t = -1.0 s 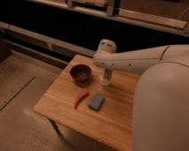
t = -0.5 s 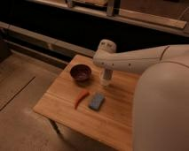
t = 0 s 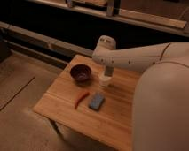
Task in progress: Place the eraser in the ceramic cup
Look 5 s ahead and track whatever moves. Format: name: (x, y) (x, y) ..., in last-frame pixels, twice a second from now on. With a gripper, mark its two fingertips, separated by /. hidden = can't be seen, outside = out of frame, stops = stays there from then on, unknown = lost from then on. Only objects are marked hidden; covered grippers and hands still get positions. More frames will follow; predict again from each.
gray eraser: (109, 70) (108, 71) (108, 74) (107, 74) (106, 74) stops
robot gripper: (106, 65)/(113, 66) (105, 66)/(112, 67) (105, 68)/(112, 69) (104, 68)/(111, 69) (103, 68)/(109, 69) stops

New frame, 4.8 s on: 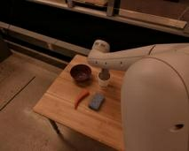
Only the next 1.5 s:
robot gripper: (102, 68)/(108, 69) (101, 68)/(109, 69) (99, 66)/(111, 67) (97, 64)/(113, 66)

